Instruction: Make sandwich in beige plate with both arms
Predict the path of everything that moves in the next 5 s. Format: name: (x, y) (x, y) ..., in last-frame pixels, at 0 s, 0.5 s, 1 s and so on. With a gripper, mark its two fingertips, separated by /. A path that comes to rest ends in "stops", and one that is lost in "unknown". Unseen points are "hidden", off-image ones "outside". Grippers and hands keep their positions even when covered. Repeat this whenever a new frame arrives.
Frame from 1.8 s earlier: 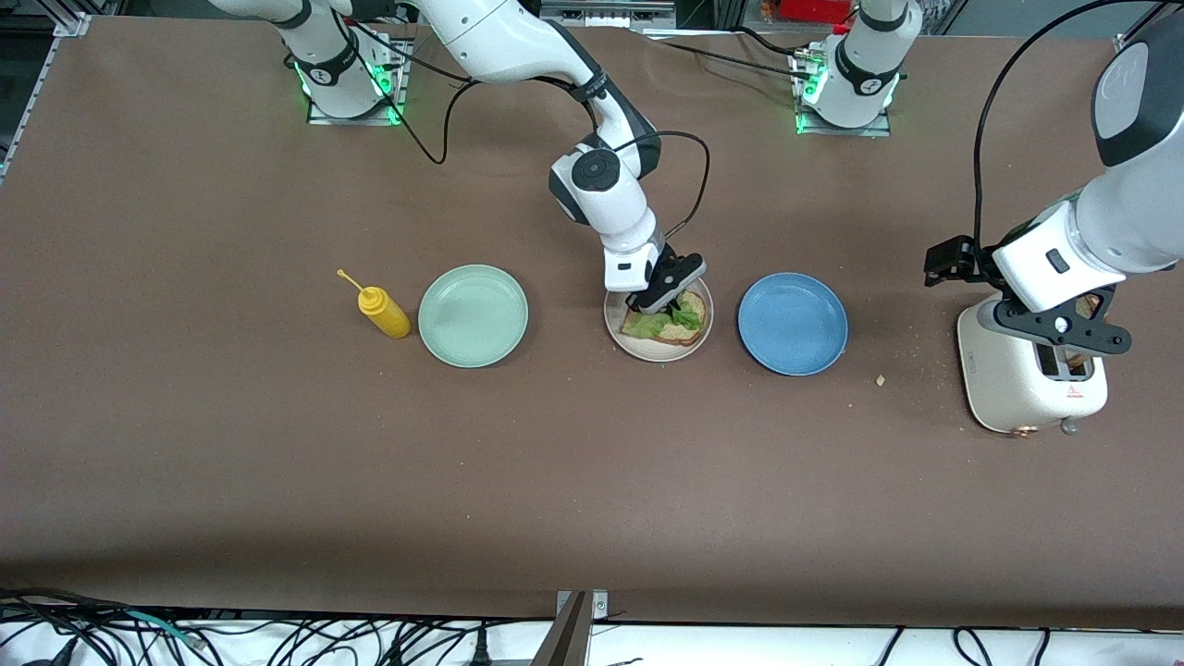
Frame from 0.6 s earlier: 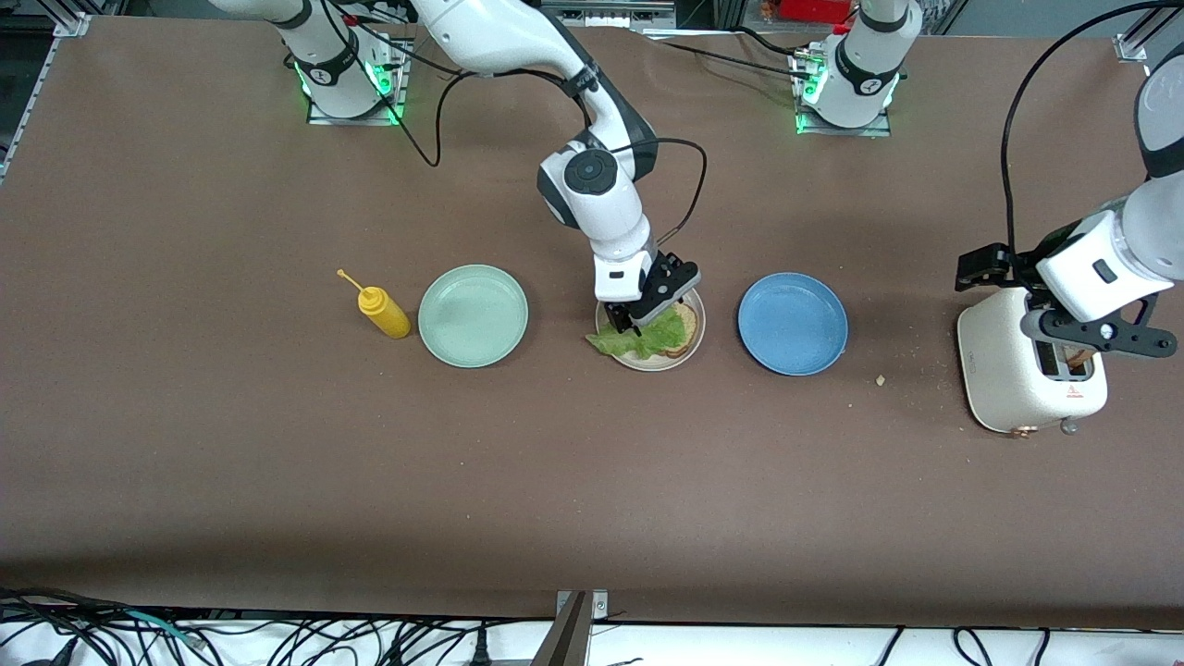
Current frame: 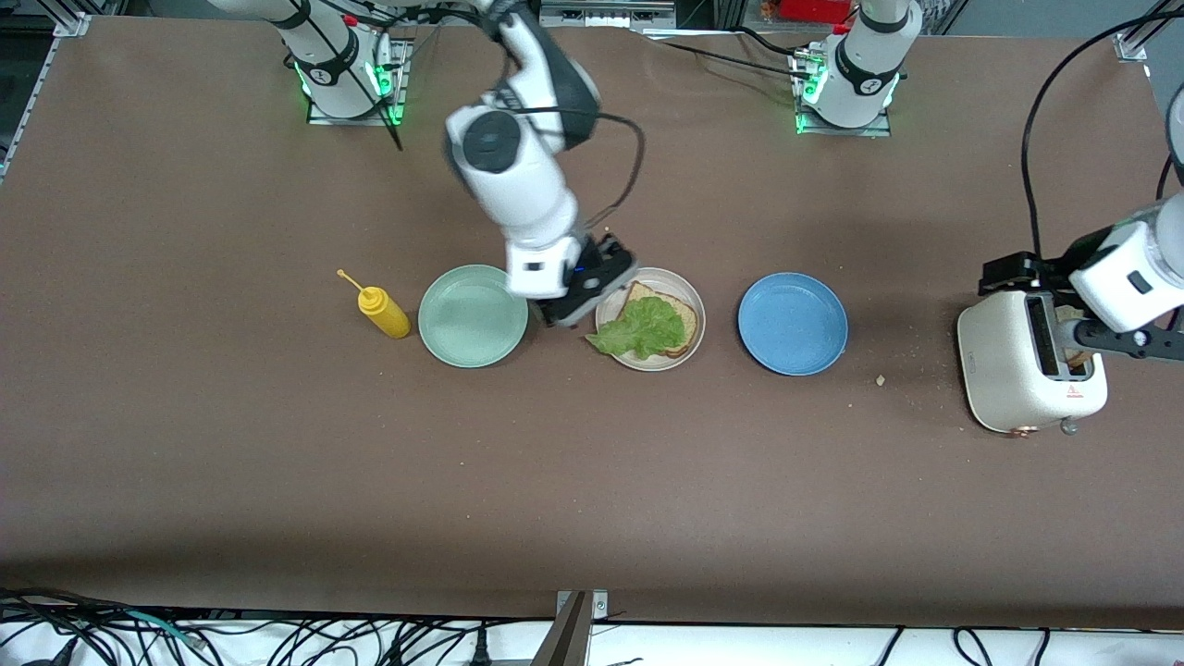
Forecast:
toasted bread slice: (1075, 333) (1080, 327) (1080, 326) (1086, 322) (1104, 315) (1125, 303) (1041, 296) (849, 300) (715, 300) (651, 306) (647, 310)
robot's left gripper: (982, 288)/(1051, 298) (1048, 325)/(1116, 326) (1066, 333)/(1127, 335) (1066, 324)/(1097, 326) (1088, 322)/(1095, 323) (1145, 292)/(1151, 293) (1063, 287)/(1068, 288) (864, 296)/(867, 298) (725, 306)/(727, 307) (668, 309)/(670, 311) (658, 307)/(661, 311)
robot's right gripper: (574, 324)/(620, 289) (343, 281)/(398, 246) (112, 202)/(186, 177) (88, 179)/(168, 167) (95, 201)/(173, 191) (76, 199)/(155, 192) (59, 199)/(139, 194) (43, 195)/(125, 191) stops

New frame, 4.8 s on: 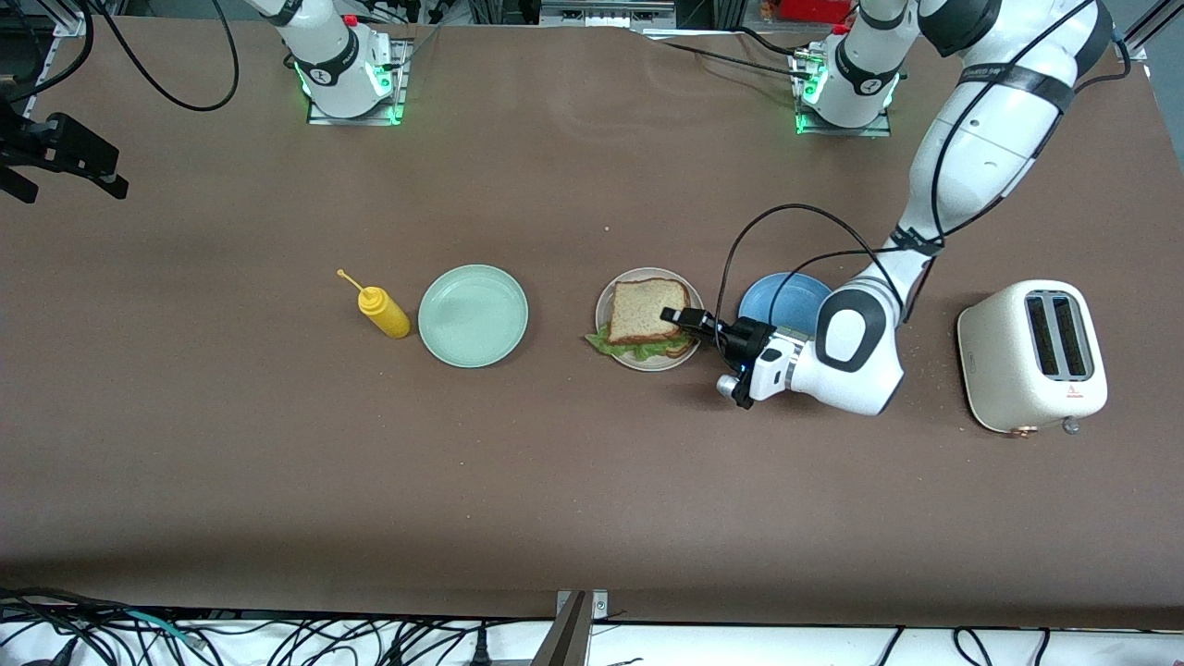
robot's left gripper: (663, 312)/(665, 313) (676, 313)/(683, 324) (703, 309)/(720, 334) (753, 308)/(785, 339) (859, 293)/(916, 319) (947, 261)/(1022, 276) (952, 246)/(1026, 258) stops

